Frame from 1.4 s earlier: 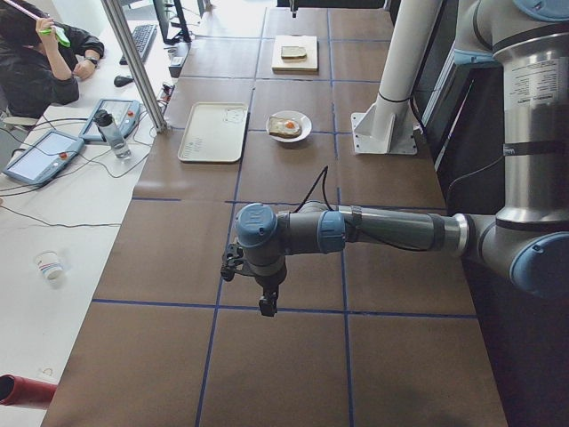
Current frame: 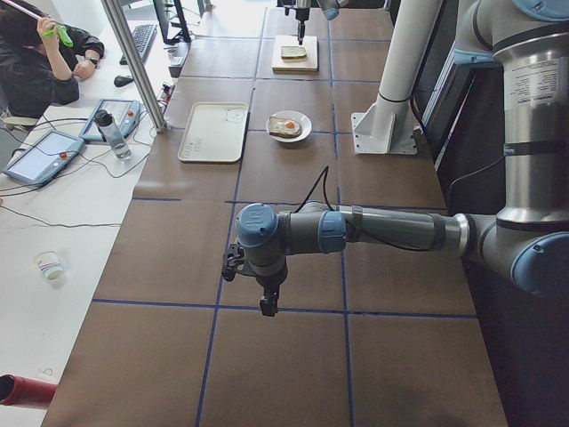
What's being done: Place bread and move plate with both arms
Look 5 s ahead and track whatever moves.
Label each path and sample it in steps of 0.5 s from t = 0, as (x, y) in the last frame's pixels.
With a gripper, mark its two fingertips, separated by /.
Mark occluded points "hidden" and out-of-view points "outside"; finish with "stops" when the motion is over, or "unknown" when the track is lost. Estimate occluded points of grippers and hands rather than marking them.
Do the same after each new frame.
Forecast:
plain bread slice: (293, 52) (293, 52) (293, 52) (293, 52) (294, 53) (294, 55) (292, 55) (288, 56) (275, 71) (263, 85) (268, 99)
robot's right gripper: (301, 49)/(300, 45) (298, 52)/(298, 48) (299, 53)/(298, 49) (300, 54)/(299, 50) (300, 54)/(299, 53) (300, 54)/(299, 54) (300, 53)/(300, 53) (293, 50)/(293, 50) (277, 53)/(277, 53) (268, 74)/(268, 74) (277, 98)/(277, 98)

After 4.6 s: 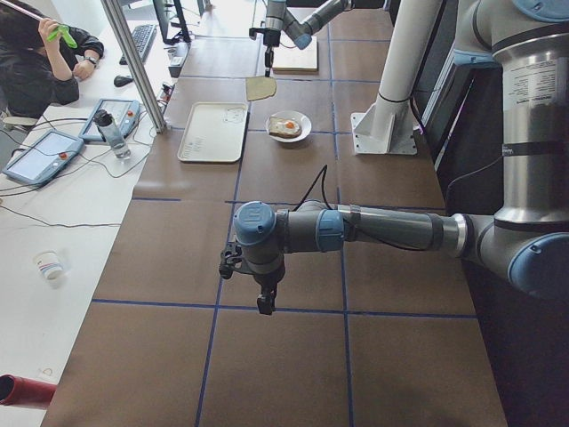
plain bread slice: (260, 88) (270, 102) (280, 115) (286, 122) stops
green-handled reacher stick: (38, 20) (38, 20) (38, 20) (38, 20) (39, 21) (39, 21) (38, 26) (36, 30) (36, 31) (38, 29) (39, 26)
robot's left gripper: (272, 309)/(279, 278) (272, 309)/(279, 278) (272, 309)/(279, 278) (272, 310)/(279, 278) (272, 309)/(279, 278) (270, 308)/(278, 277) (266, 305)/(275, 274) (240, 287)/(254, 259) (230, 264)/(240, 236) (243, 232)/(254, 206) (261, 205)/(269, 178)
robot's right gripper: (268, 79)/(268, 79) (280, 102)/(280, 102) (291, 112)/(291, 112) (294, 115)/(294, 115) (294, 116)/(294, 116) (290, 115)/(291, 114) (274, 96)/(277, 91) (268, 59)/(267, 51) (279, 28)/(274, 20) (297, 7)/(292, 0) (304, 6)/(301, 0)

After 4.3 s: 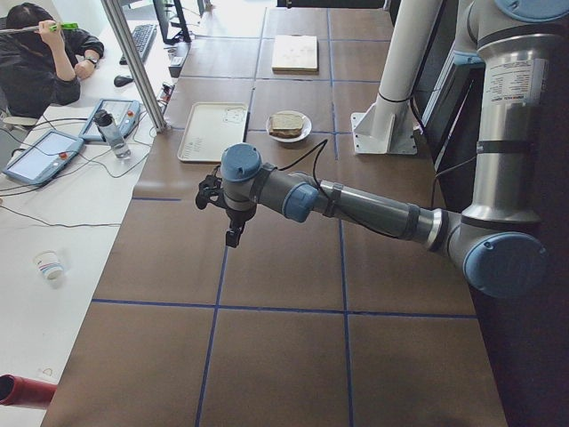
plain bread slice: (286, 122) (286, 122) (286, 122) (286, 122) (286, 122) (286, 122) (286, 122) (286, 121) (286, 121) (285, 120) (259, 114)
white round plate: (289, 126) (289, 126) (289, 126) (289, 126) (289, 126) (289, 126) (289, 126) (289, 126) (289, 125) (287, 123) (262, 117)
toast with fried egg: (284, 127) (284, 127) (284, 127) (284, 127) (284, 127) (284, 127) (284, 127) (284, 127) (284, 126) (283, 125) (258, 120)
green-handled reacher stick: (37, 29) (39, 27) (40, 25) stops
robot's left gripper: (236, 243)/(247, 216) (256, 213)/(265, 187) (267, 192)/(273, 167) (272, 172)/(276, 149) (280, 157)/(282, 135) (290, 144)/(289, 123) (294, 143)/(293, 123) (294, 145)/(293, 129) (293, 139)/(293, 136) (292, 135)/(292, 134) (286, 124)/(286, 123)
robot's right gripper: (291, 12)/(286, 5) (303, 6)/outside stops

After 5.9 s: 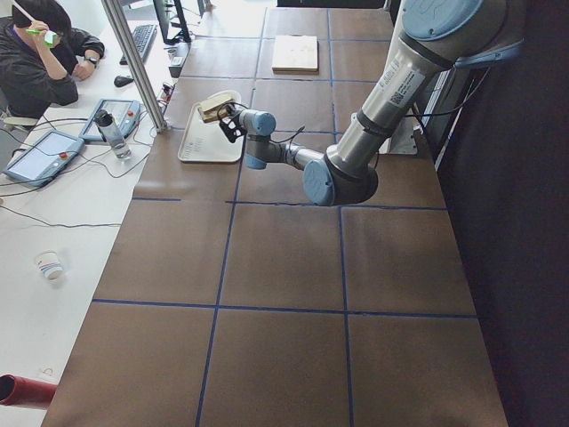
plain bread slice: (214, 104) (187, 114) (196, 112) (208, 110) (211, 115) stops
white round plate: (220, 106) (193, 117) (202, 115) (213, 113) (216, 119) (216, 121) stops
toast with fried egg: (216, 112) (190, 122) (198, 120) (209, 118) (212, 122) hidden hidden hidden hidden (212, 125) (212, 125)
robot's left gripper: (230, 118)/(229, 117) (203, 127)/(203, 126) (209, 120)/(209, 119) (223, 122)/(222, 121) (224, 127)/(224, 126) (224, 139)/(219, 128) (221, 159)/(216, 139) (220, 169)/(226, 150) (217, 205)/(233, 189) (263, 274)/(271, 247) (283, 301)/(287, 271)

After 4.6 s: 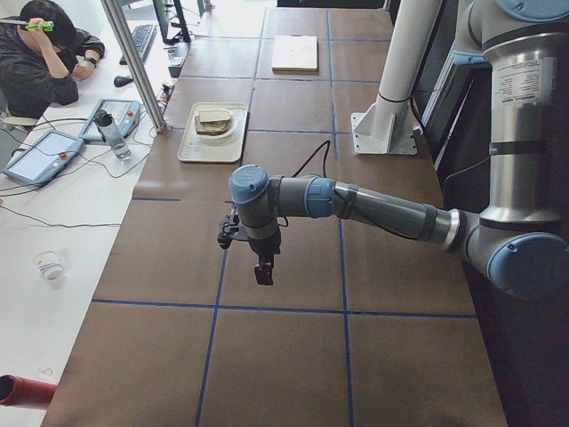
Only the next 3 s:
robot's left gripper: (269, 283)/(277, 255) (286, 304)/(290, 273) (291, 311)/(294, 281) (289, 310)/(292, 279) stops

